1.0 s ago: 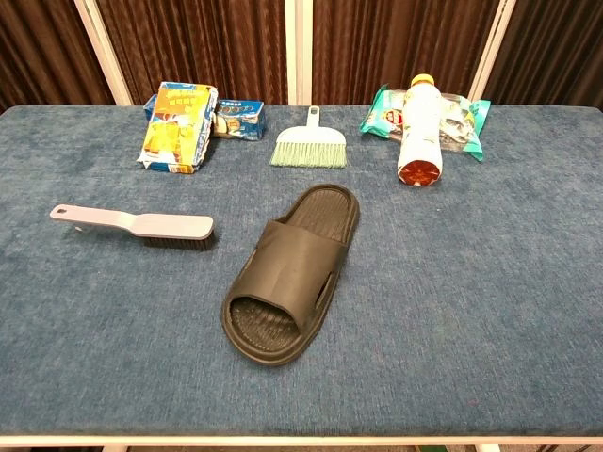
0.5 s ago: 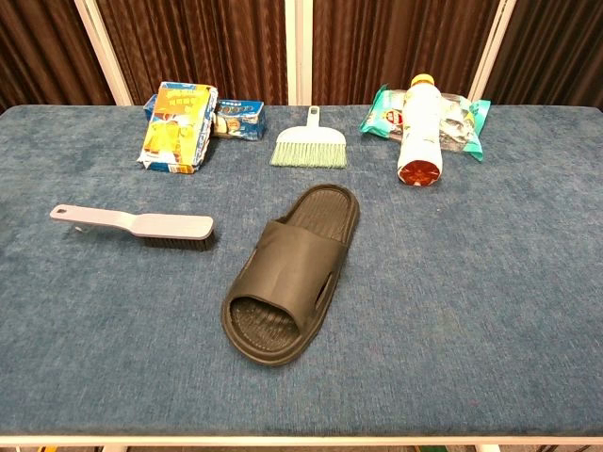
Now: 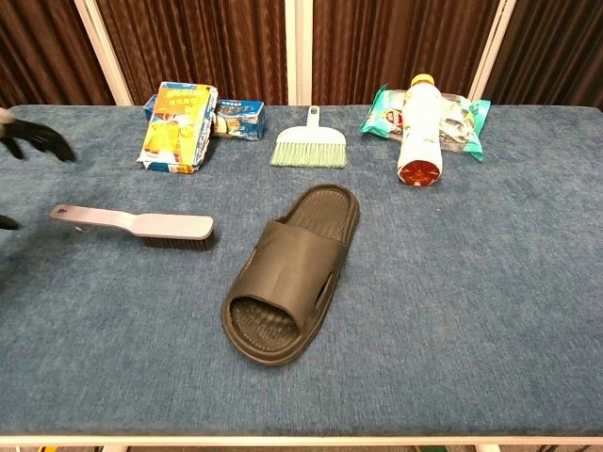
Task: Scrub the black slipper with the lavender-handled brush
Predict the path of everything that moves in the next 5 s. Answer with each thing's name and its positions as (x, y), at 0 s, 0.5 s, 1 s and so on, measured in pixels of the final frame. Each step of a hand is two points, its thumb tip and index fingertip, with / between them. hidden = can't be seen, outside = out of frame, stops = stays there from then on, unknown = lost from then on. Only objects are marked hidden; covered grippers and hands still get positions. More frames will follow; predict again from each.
lavender-handled brush: (135, 226) (135, 226) (135, 227) (132, 230) (124, 220) (127, 165) (119, 140) (138, 200) (192, 214) (216, 242) (224, 270)
left robot hand: (17, 226)/(73, 159) (73, 246)/(118, 199) (86, 260)/(119, 219) (92, 273)/(117, 247) (114, 262)/(121, 244) (138, 222)/(101, 197) (130, 179)/(80, 172) (148, 225)/(93, 220) (201, 232)/(154, 227) (215, 255)/(180, 250) (214, 281)/(185, 270)
right robot hand: outside outside outside outside outside outside (501, 209)/(414, 121) (396, 230)/(310, 172) (359, 240)/(290, 199) (355, 242)/(295, 208) (353, 240)/(294, 209)

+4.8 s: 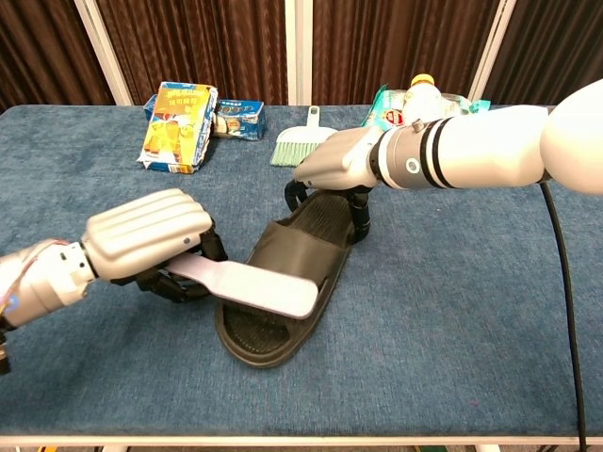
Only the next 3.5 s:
lavender-handled brush: (224, 281) (224, 254) (222, 261) (223, 243) (208, 238) (173, 237) (145, 221) (136, 230)
left robot hand: (211, 290)/(184, 276) (219, 269)/(187, 262) (214, 272)/(179, 261) (218, 254)/(182, 242) (206, 252)/(167, 241) (175, 252)/(129, 242) (140, 247)/(121, 228) (55, 219)/(85, 132)
right robot hand: (353, 240)/(294, 209) (352, 239)/(294, 209) (352, 241)/(294, 210) (353, 242)/(295, 209) (356, 241)/(291, 203) (363, 236)/(287, 188) (438, 171)/(358, 97) outside

